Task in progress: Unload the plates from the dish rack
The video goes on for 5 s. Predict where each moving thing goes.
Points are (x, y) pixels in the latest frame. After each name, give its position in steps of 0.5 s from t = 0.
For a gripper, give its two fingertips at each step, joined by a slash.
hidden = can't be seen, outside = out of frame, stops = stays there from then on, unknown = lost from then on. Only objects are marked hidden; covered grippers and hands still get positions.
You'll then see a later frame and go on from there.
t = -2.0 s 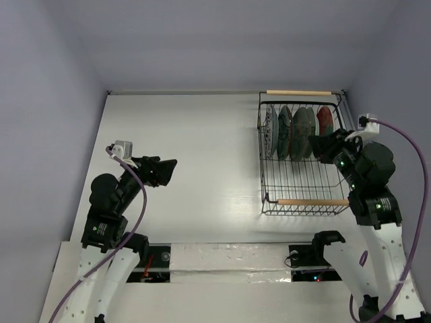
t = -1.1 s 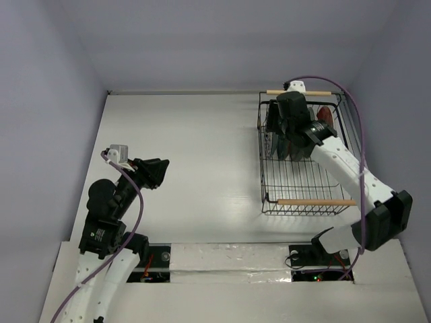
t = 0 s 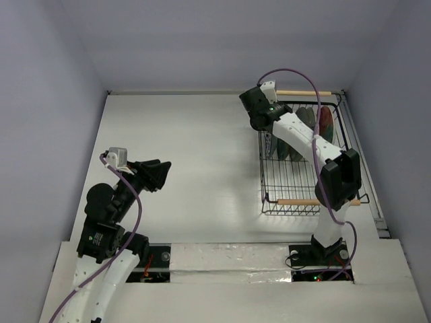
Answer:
white plate with blue floral rim: (271, 132) (270, 122) (245, 112) (183, 139) (182, 151) (185, 154) (188, 157) stops
dark teal plate: (285, 133) (285, 133) (285, 133) (285, 133) (285, 133) (285, 133) (285, 133) (285, 133) (285, 133) (287, 129) (278, 112)
right gripper: (265, 127)/(275, 128) (269, 120)/(272, 121) (251, 113)/(254, 116) (196, 131)/(199, 135) (196, 147)/(199, 150) (200, 156)/(203, 158) (201, 156)/(212, 158) (244, 127)/(249, 135) (278, 131)/(290, 134) (284, 128)/(289, 129) (282, 115)/(285, 118)

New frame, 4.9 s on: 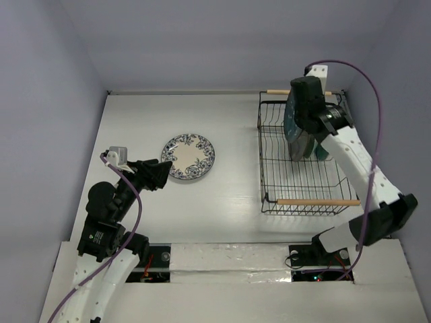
dark teal plate: (294, 113) (215, 106) (190, 145) (188, 149) (187, 152) stops
left gripper: (158, 159)/(172, 162) (157, 159)/(172, 162) (157, 159)/(172, 161) (157, 159)/(172, 161) (156, 159)/(173, 161) (158, 150)/(177, 155) (155, 142)/(171, 150) (152, 141)/(170, 149) (150, 160)/(171, 163) (157, 162)/(164, 164) (158, 162)/(165, 163)
right gripper: (295, 116)/(298, 118) (230, 109)/(233, 114) (202, 145)/(206, 148) (199, 152)/(204, 155) (192, 152)/(209, 158) (203, 157)/(214, 159) (210, 155)/(215, 158) (210, 154)/(214, 158) (211, 156)/(214, 160) (231, 133)/(233, 144) (301, 124)/(309, 131)

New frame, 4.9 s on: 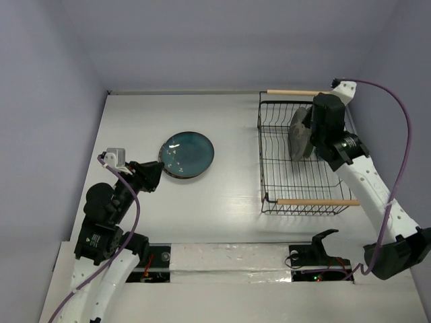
gray reindeer plate: (300, 134) (298, 134) (299, 133) (302, 128) (292, 116) (207, 129) (182, 139) (184, 147) (188, 151) stops
black wire dish rack with wooden handles: (306, 153) (306, 153) (305, 153) (299, 149) stops
right gripper: (302, 122)/(310, 131) (296, 129)/(305, 132) (297, 129)/(301, 130) (304, 127)/(307, 129) (300, 126)/(303, 128) (221, 128)/(225, 131) (197, 137)/(201, 141) (194, 143)/(203, 147) (196, 152)/(209, 155) (234, 135)/(245, 138) (285, 124)/(298, 129)

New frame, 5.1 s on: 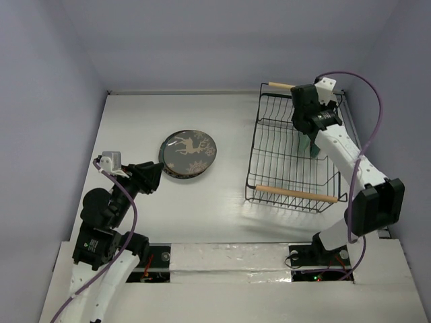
mint green flower plate: (306, 129) (307, 128) (294, 120) (241, 111) (183, 145) (185, 148) (188, 151) stops
right gripper: (295, 124)/(308, 129) (298, 126)/(307, 128) (292, 122)/(296, 124) (252, 117)/(255, 123) (197, 146)/(201, 149) (194, 149)/(202, 153) (193, 158)/(206, 158) (271, 127)/(281, 133) (302, 125)/(315, 129) (310, 126)/(319, 129) (315, 127)/(320, 129)

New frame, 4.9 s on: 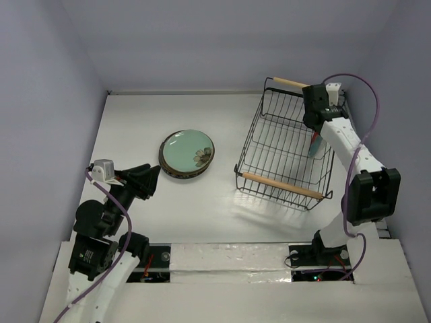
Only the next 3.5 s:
red plate with turquoise flower: (319, 132) (316, 118) (231, 119) (190, 137) (184, 143) (188, 147) stops
left gripper: (150, 164)/(161, 166) (150, 164)/(162, 166) (150, 163)/(161, 164) (150, 162)/(161, 164) (150, 162)/(161, 163) (149, 161)/(161, 162) (142, 161)/(163, 162) (133, 152)/(158, 152)
right gripper: (314, 127)/(319, 129) (321, 127)/(324, 130) (248, 121)/(251, 125) (207, 134)/(211, 137) (200, 140)/(204, 142) (199, 145)/(214, 147) (223, 124)/(231, 135) (315, 126)/(332, 130)

